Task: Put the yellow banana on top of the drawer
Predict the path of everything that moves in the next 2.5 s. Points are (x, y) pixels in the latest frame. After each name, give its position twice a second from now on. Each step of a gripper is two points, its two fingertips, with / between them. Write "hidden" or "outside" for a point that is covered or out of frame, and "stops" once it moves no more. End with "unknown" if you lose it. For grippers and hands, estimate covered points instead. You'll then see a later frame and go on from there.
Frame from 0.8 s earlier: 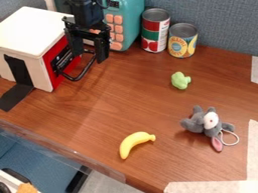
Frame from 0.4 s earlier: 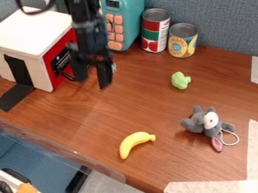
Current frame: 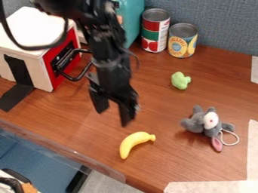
yellow banana: (134, 142) (131, 128) (128, 113) (88, 24) (52, 9) (37, 22)
black robot gripper: (102, 111)/(127, 124) (109, 114)/(128, 123) (116, 117)/(129, 123) (77, 29)/(92, 32) (39, 15)/(55, 18) (24, 25)/(42, 28)

